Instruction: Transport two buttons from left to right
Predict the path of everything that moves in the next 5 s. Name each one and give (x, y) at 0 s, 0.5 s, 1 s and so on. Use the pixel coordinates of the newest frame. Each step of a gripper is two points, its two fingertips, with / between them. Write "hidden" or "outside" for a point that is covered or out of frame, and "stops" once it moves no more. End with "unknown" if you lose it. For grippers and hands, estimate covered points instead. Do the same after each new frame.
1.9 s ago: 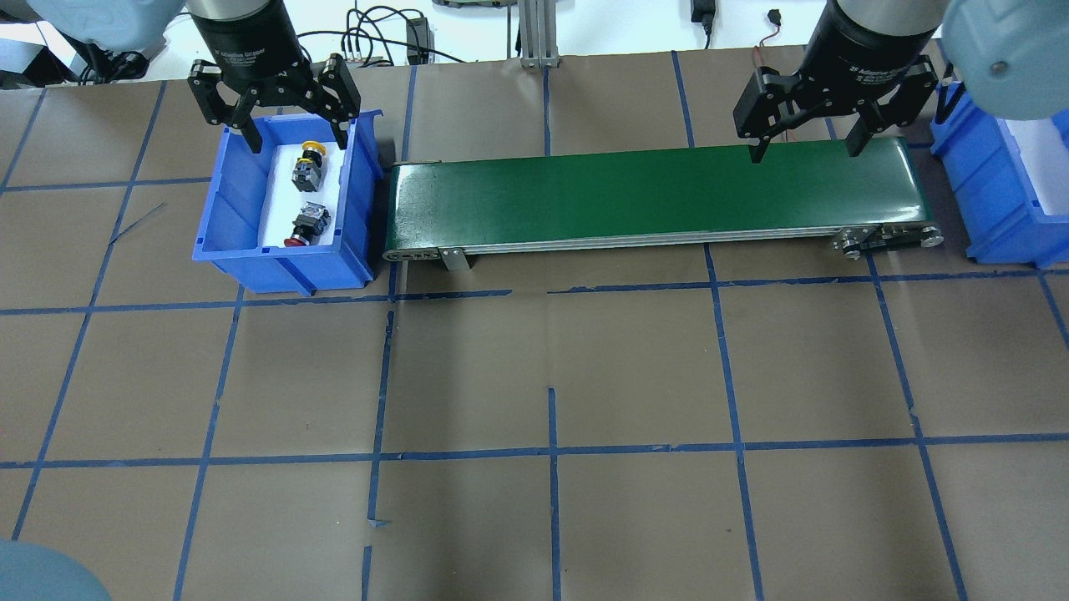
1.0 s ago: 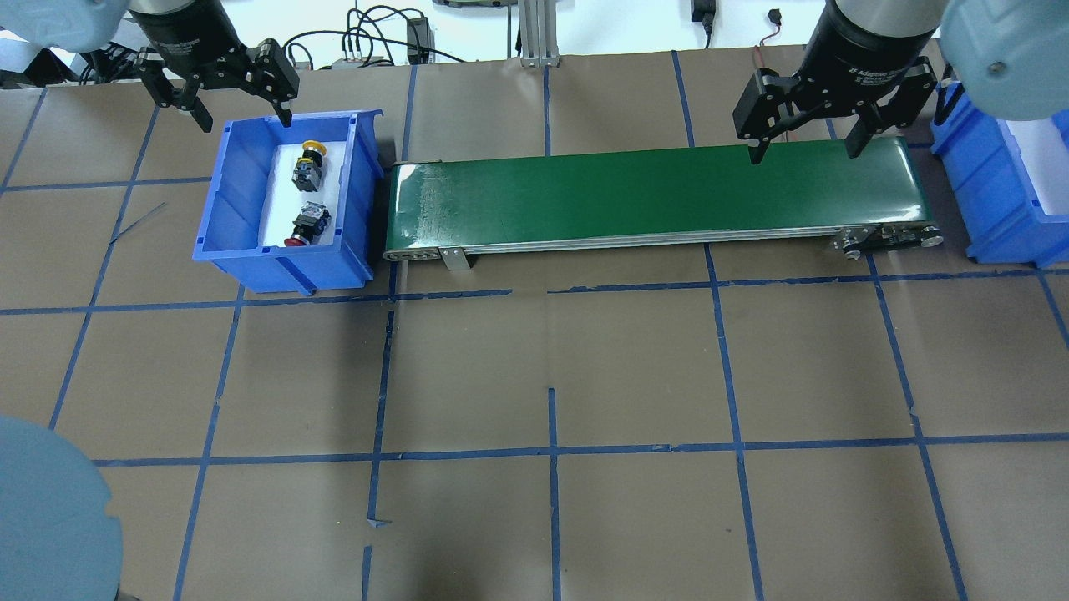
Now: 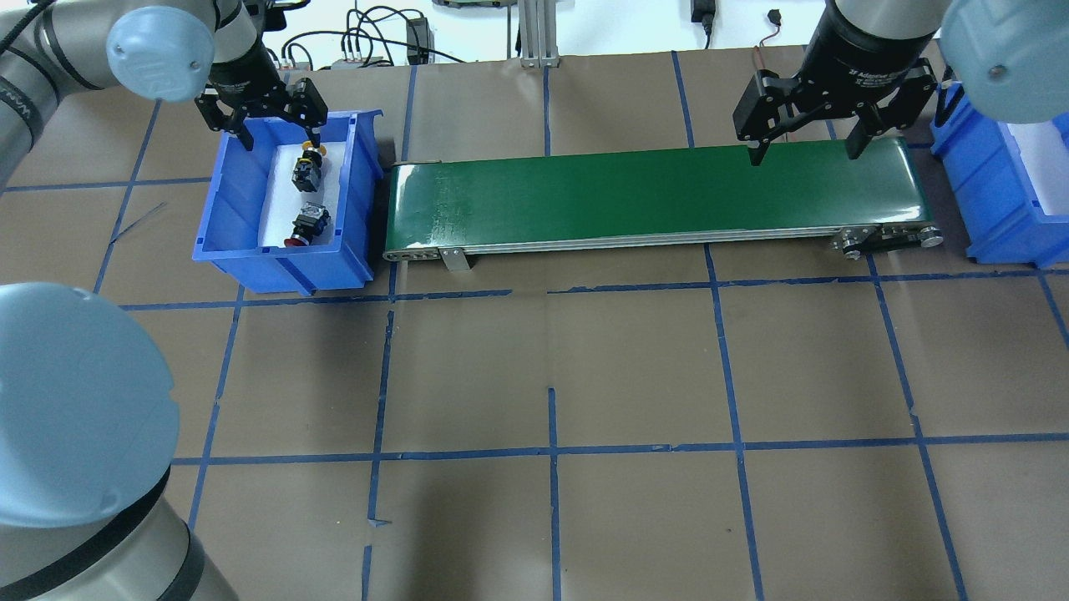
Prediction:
yellow-capped push button: (307, 167) (307, 167) (307, 167) (307, 167) (307, 167) (307, 167) (307, 164) (294, 141) (285, 117) (380, 126) (415, 150)
robot's left gripper: (260, 150)/(320, 147) (275, 155)/(331, 153) (284, 159)/(338, 157) (290, 163)/(343, 160) (288, 164)/(340, 161) (286, 166)/(336, 164) (300, 170)/(328, 169) (284, 142)/(304, 141) (274, 118)/(298, 116) (373, 132)/(398, 128) (408, 158)/(430, 154)

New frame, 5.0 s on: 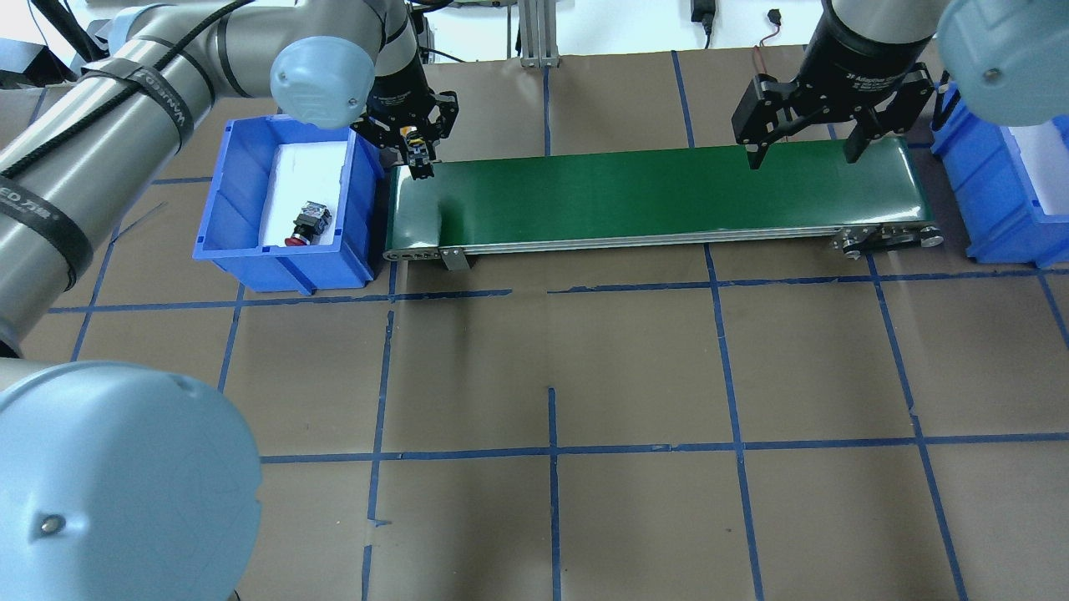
yellow-capped push button: (416, 150) (424, 175) (432, 192) (440, 192) (447, 192) (458, 192) (467, 192) (476, 192) (484, 192) (489, 192) (499, 191)
robot's left gripper: (409, 158)/(431, 155) (415, 180)/(436, 177) (403, 188)/(439, 182) (335, 143)/(398, 139) (266, 129)/(328, 125) (254, 149)/(313, 146) (277, 180)/(313, 178) (285, 201)/(320, 199) (289, 211)/(323, 209) (292, 222)/(327, 221) (292, 223)/(326, 223)

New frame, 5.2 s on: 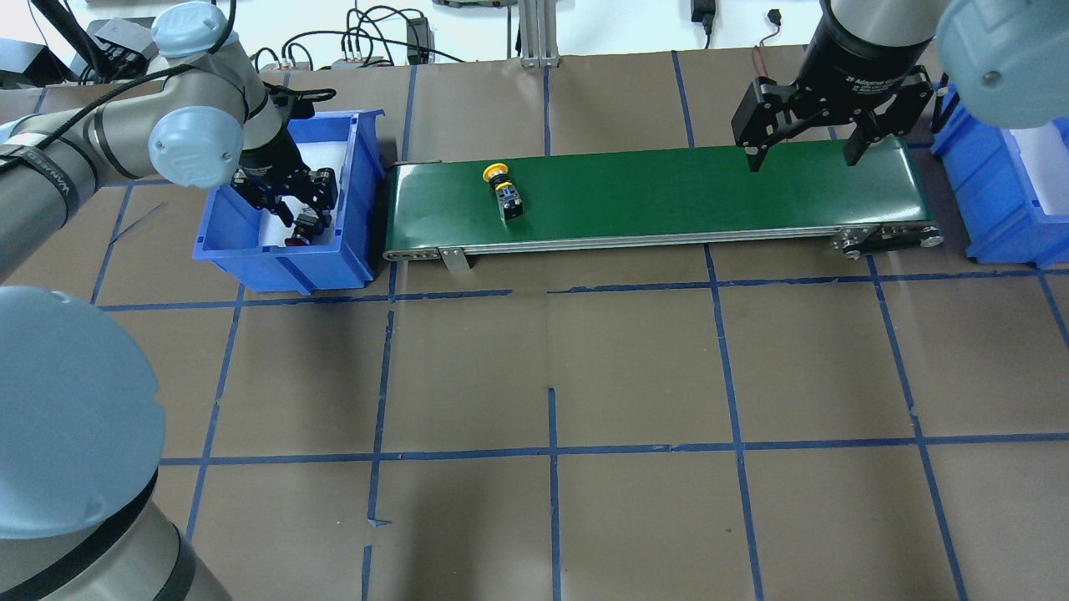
yellow-capped push button: (503, 190) (512, 190) (521, 190) (529, 189) (537, 189) (547, 188) (556, 188) (565, 187) (574, 187) (585, 186) (593, 185)
red-capped push button: (307, 225) (307, 225) (307, 225) (307, 225) (305, 220) (296, 204) (287, 184) (280, 165) (339, 161) (388, 170) (416, 181)
robot's left gripper: (292, 223)/(326, 223) (288, 223)/(331, 223) (289, 223)/(331, 223) (292, 225)/(333, 225) (300, 223)/(327, 224) (285, 199)/(311, 200) (255, 175)/(285, 175) (271, 157)/(303, 156) (329, 153)/(360, 151) (385, 164)/(413, 164) (407, 177)/(434, 177)
robot's right gripper: (756, 165)/(845, 159) (757, 165)/(845, 159) (756, 165)/(845, 159) (753, 167)/(841, 162) (743, 171)/(829, 164) (678, 186)/(753, 175) (621, 199)/(687, 184) (588, 208)/(649, 195) (571, 200)/(631, 186) (569, 202)/(626, 188) (574, 207)/(626, 194)

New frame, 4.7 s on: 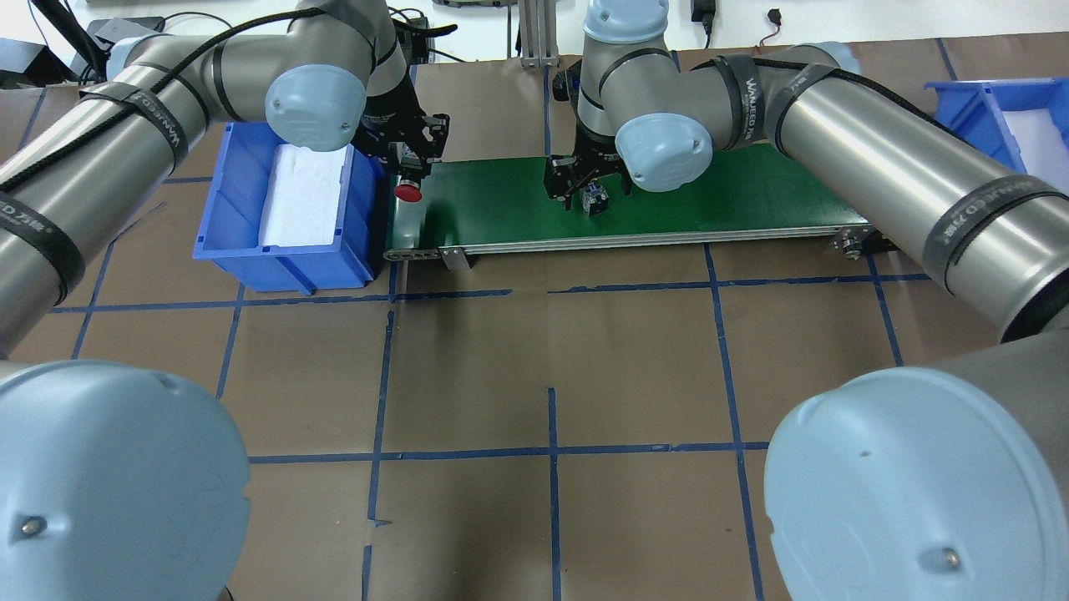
yellow-capped push button: (590, 185) (596, 185) (603, 183) (696, 141) (871, 124) (1025, 130) hidden hidden hidden (1065, 171) (1060, 178)
red-capped push button: (409, 175) (423, 186) (425, 187) (437, 189) (448, 188) (458, 187) (467, 187) (477, 186) (486, 185) (495, 185) (504, 184)
robot's left gripper: (398, 170)/(425, 170) (413, 180)/(439, 181) (400, 175)/(447, 175) (372, 157)/(432, 157) (322, 136)/(390, 137) (278, 147)/(354, 147) (252, 163)/(331, 162) (250, 163)/(329, 162) (225, 162)/(304, 154) (215, 144)/(295, 134) (212, 141)/(293, 131)
robot's right gripper: (570, 204)/(626, 191) (587, 208)/(617, 201) (613, 194)/(633, 190) (720, 157)/(741, 152) (887, 139)/(910, 133) (1045, 153)/(1067, 147) outside outside outside outside outside

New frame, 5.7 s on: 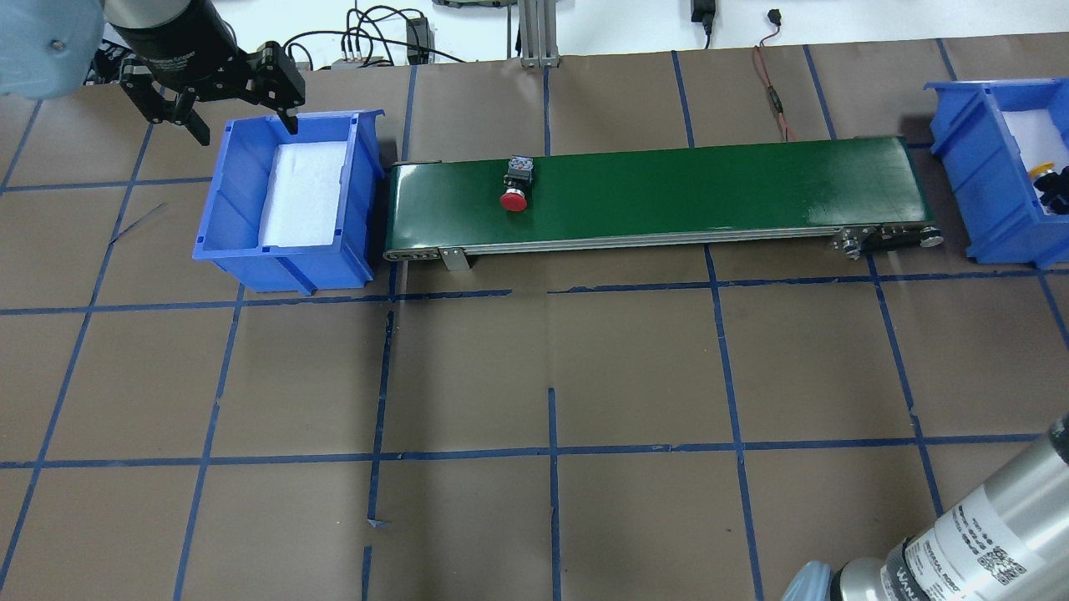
red-capped push button: (518, 184) (526, 184) (535, 184) (545, 182) (553, 182) (561, 181) (570, 181) (579, 180) (588, 180) (597, 180) (607, 179)
robot's right gripper: (1067, 208)/outside (1066, 209)/outside outside outside (1053, 107)/outside (917, 96)/(945, 85) (817, 127)/(850, 122) (743, 135)/(778, 135) (686, 147)/(722, 148) (649, 156)/(687, 160) (636, 140)/(676, 144)

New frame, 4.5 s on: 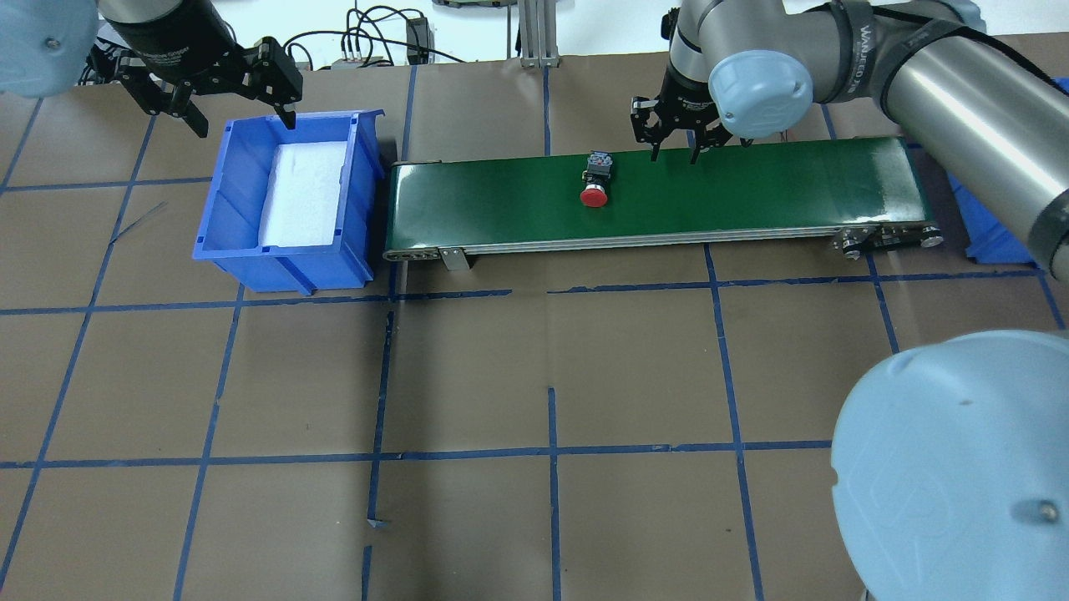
red-capped push button: (596, 180) (606, 179) (617, 179) (624, 179) (632, 178) (642, 177) (666, 169) (712, 151) (823, 138) hidden hidden
robot's right gripper: (651, 157)/(688, 160) (637, 141)/(677, 146) (631, 141)/(670, 145) (624, 150)/(663, 154) (623, 152)/(662, 156) (627, 162)/(662, 166) (644, 161)/(670, 162) (710, 137)/(736, 137) (818, 125)/(845, 121) (959, 124)/(987, 117) outside

